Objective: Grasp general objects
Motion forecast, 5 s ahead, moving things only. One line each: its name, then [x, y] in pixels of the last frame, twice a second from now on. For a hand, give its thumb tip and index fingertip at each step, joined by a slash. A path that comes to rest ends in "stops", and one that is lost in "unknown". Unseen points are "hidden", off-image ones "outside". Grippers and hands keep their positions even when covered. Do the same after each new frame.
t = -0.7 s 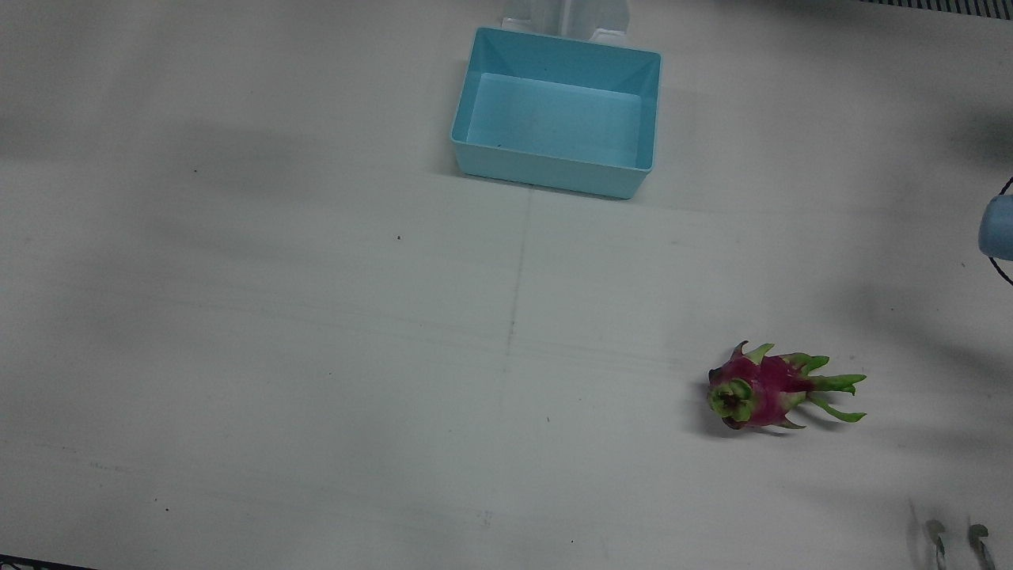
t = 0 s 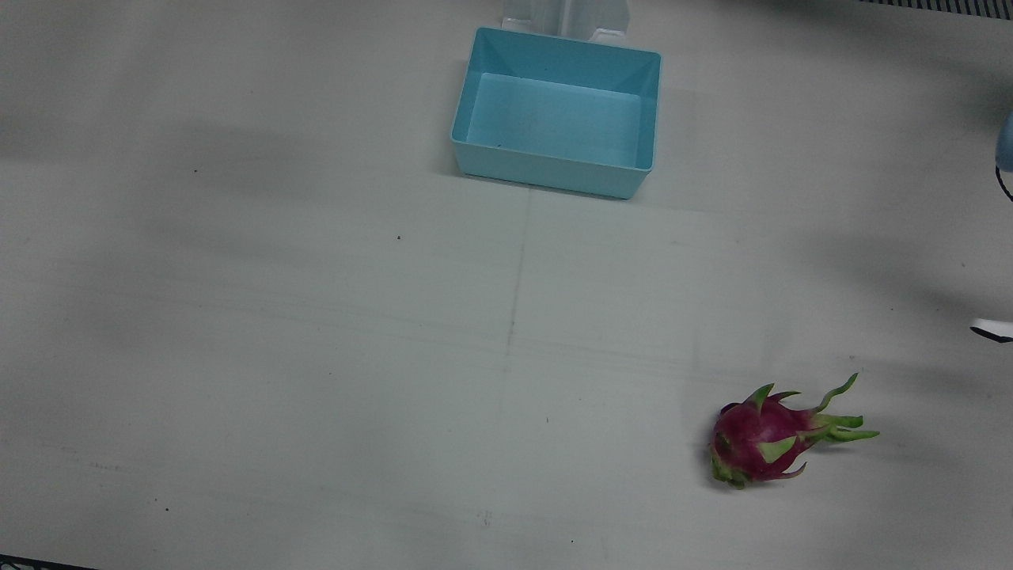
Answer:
pink dragon fruit: [768, 437] [767, 436] [767, 436] [766, 436] [766, 436] [767, 439] [769, 447] [771, 445] [774, 440] [766, 419] [716, 320]
white five-fingered robot hand: [972, 326]/[1011, 451] [896, 334]/[925, 464] [821, 342]/[837, 478] [754, 351]/[759, 491] [747, 368]/[750, 508] [742, 384]/[745, 521] [742, 397]/[751, 526] [745, 395]/[756, 516] [749, 391]/[762, 503] [744, 371]/[754, 473] [700, 274]/[690, 368]

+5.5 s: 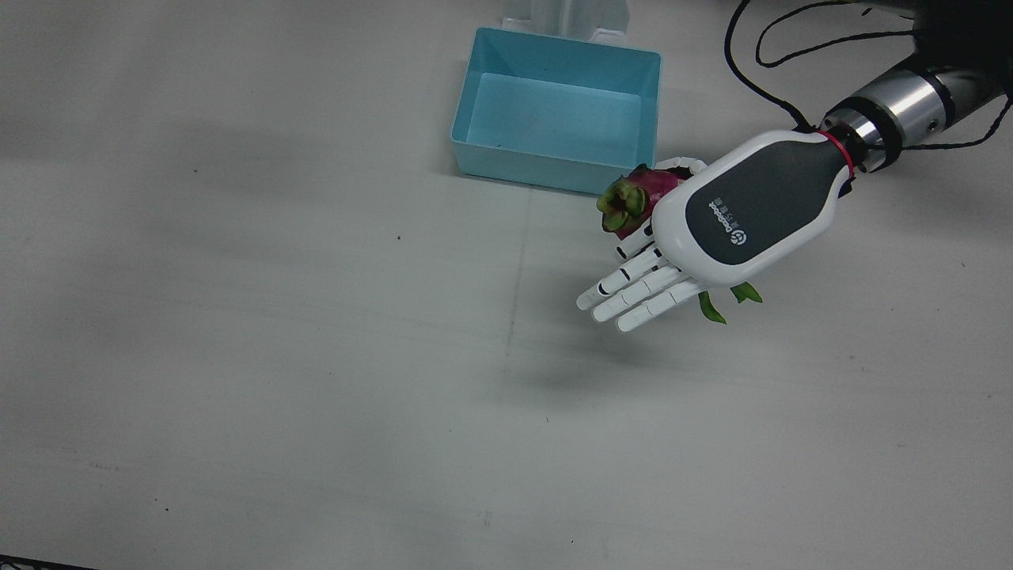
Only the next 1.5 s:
pink dragon fruit: [662, 214] [597, 106] [560, 59] [557, 100]
white five-fingered robot hand: [652, 169]/[620, 255] [597, 70]/[553, 133] [560, 21]/[514, 70] [556, 33]/[499, 83]

